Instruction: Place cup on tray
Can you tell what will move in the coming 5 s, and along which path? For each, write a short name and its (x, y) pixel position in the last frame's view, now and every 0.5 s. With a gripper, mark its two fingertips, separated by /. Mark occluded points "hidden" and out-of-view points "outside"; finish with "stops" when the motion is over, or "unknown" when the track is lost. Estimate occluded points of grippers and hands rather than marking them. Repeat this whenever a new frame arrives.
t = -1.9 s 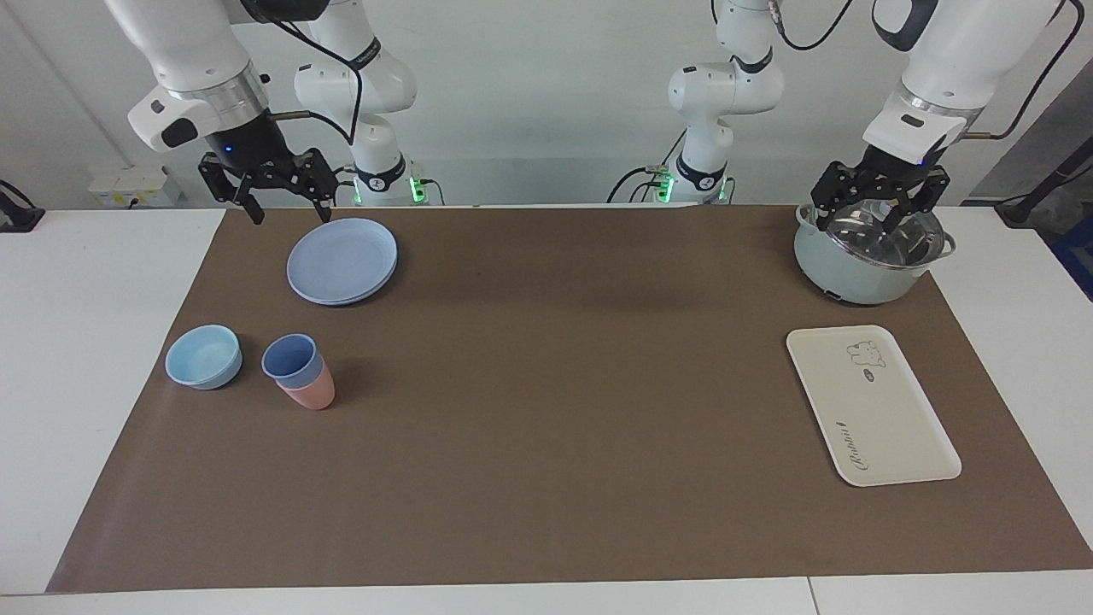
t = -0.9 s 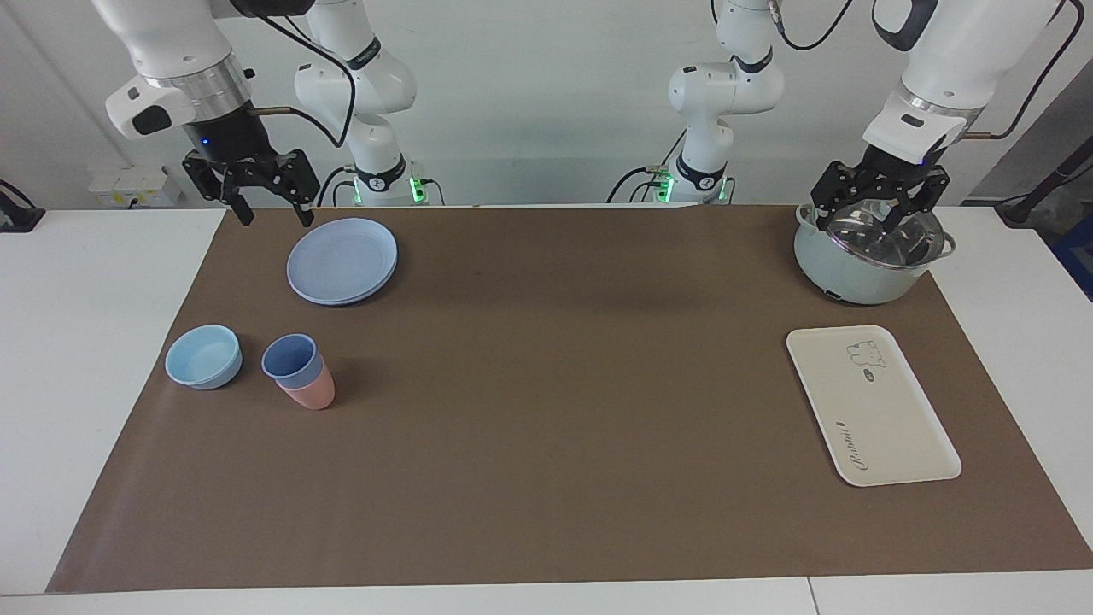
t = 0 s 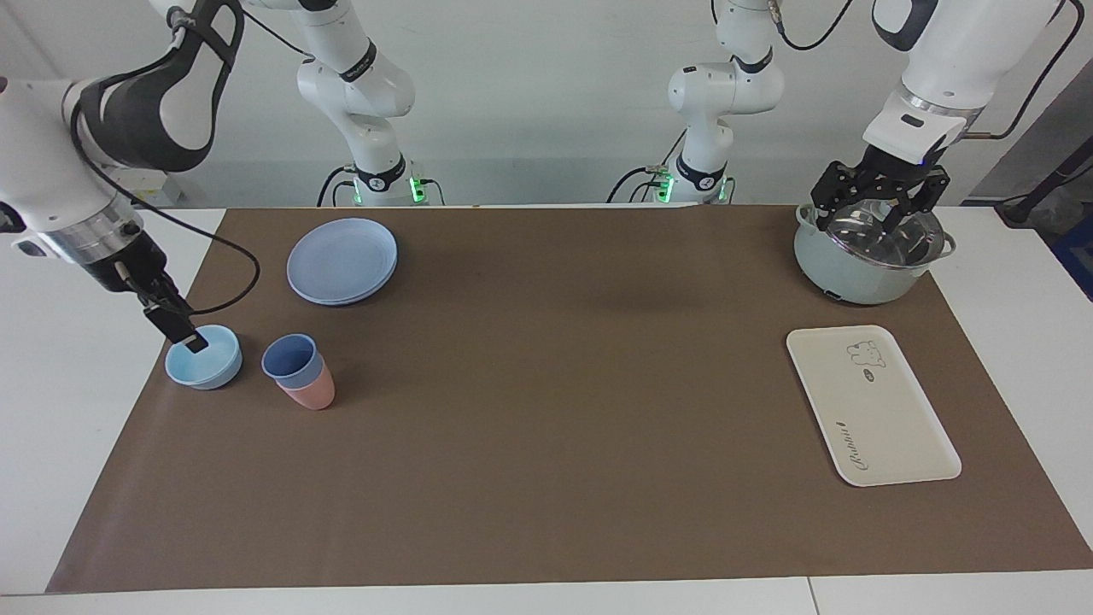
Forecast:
blue cup: (299, 367) (299, 367) (299, 367) (299, 367) (303, 368) (305, 370) (316, 371) (356, 357) (447, 326) (551, 284) (601, 241)
pink cup: (306, 379) (306, 379) (306, 379) (306, 379) (309, 380) (312, 382) (320, 382) (356, 369) (443, 340) (543, 301) (592, 260)
robot's right gripper: (187, 317)/(201, 347) (206, 356)/(209, 391) (245, 384)/(241, 425) (276, 389)/(270, 431) (307, 380)/(301, 421) (321, 370)/(314, 411) (340, 375)/(333, 414) (361, 366)/(358, 400) (456, 337)/(458, 371) (544, 307)/(547, 339) (586, 264)/(593, 295)

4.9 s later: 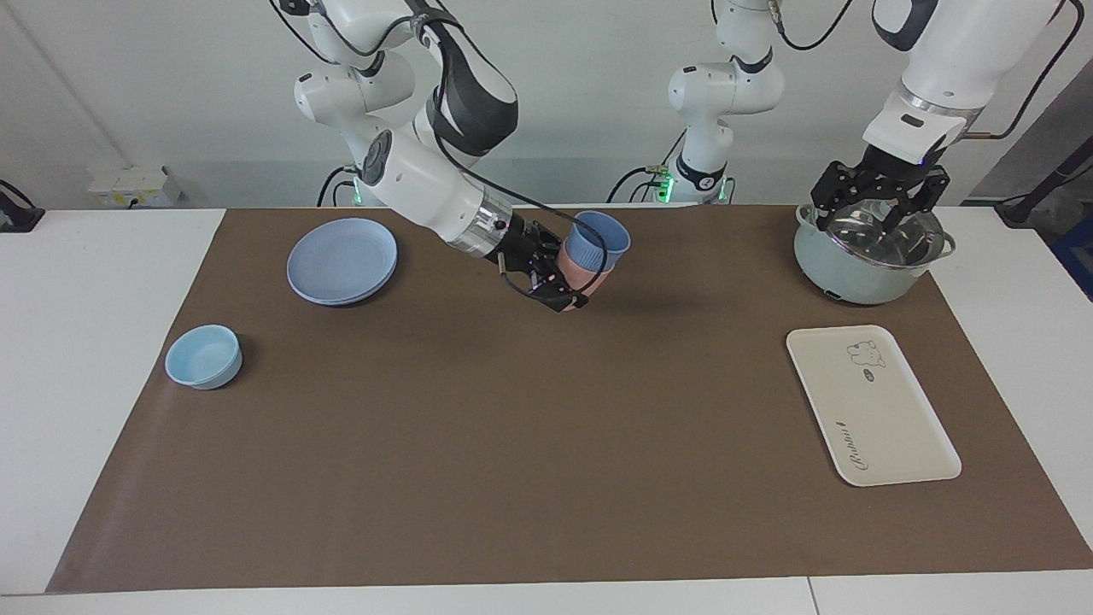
blue cup: (593, 248) (621, 223) (622, 222) (622, 222) (622, 221) (628, 199) (723, 213) (839, 271) (872, 324) (881, 367) (881, 372)
pink cup: (584, 266) (611, 243) (611, 243) (611, 243) (610, 244) (608, 246) (564, 274) (465, 325) (397, 347) (347, 359) (338, 362)
robot's left gripper: (824, 226)/(886, 228) (781, 221)/(829, 220) (686, 206)/(722, 204) (620, 215)/(649, 214) (630, 219)/(642, 218) (648, 193)/(650, 193) (737, 197)/(739, 197) (875, 259)/(877, 258) (911, 340)/(913, 339) (897, 359)/(899, 358) (891, 355)/(921, 351)
robot's right gripper: (578, 274)/(584, 305) (605, 248)/(613, 279) (607, 247)/(614, 278) (606, 248)/(613, 279) (606, 248)/(613, 279) (605, 249)/(612, 280) (569, 276)/(570, 310) (476, 329)/(470, 364) (399, 351)/(390, 387) (367, 356)/(357, 389) (361, 361)/(351, 392)

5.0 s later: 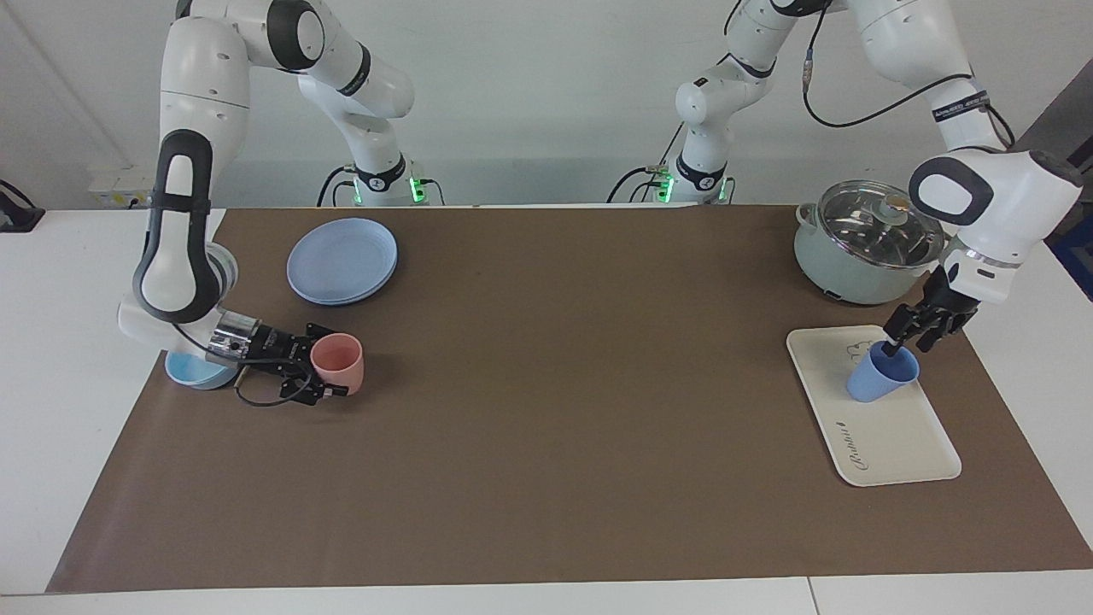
robot's left gripper: (891, 354)/(921, 351) (879, 303)/(938, 306) (818, 259)/(877, 259) (821, 256)/(877, 255) (814, 250)/(871, 249) (813, 234)/(870, 234) (813, 212)/(871, 215) (801, 212)/(860, 216) (811, 212)/(869, 215) stops
robot's right gripper: (361, 361)/(351, 392) (360, 362)/(351, 392) (357, 362)/(348, 392) (347, 357)/(339, 394) (331, 356)/(323, 392) (296, 356)/(292, 391) (273, 331)/(294, 359) (300, 303)/(345, 319) (307, 285)/(363, 290) (270, 238)/(330, 244) (254, 231)/(316, 239)

